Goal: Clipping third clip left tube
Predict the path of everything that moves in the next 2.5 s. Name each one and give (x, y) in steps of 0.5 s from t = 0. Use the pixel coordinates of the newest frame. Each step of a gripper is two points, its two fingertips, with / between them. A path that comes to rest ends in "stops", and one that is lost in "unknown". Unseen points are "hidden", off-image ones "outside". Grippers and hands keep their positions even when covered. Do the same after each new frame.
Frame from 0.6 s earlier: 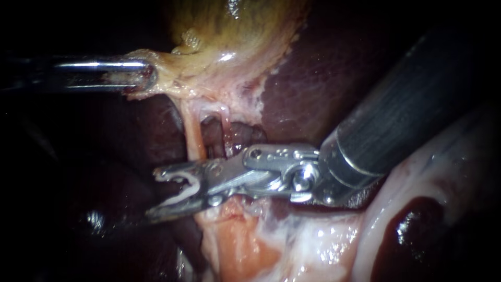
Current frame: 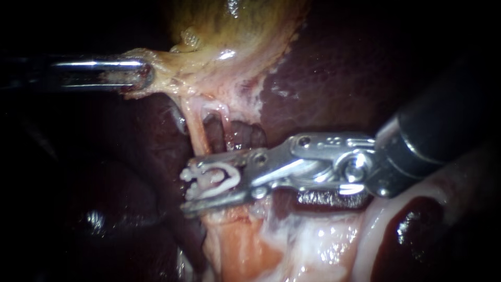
white surgical clip: (218, 179) (243, 164) (220, 145) (198, 133) (195, 125) hidden
right gripper: (189, 163)/(181, 209) (215, 148)/(209, 190) (192, 129)/(184, 172) (170, 116)/(162, 160) (163, 107)/(154, 150) (160, 116)/(156, 133)

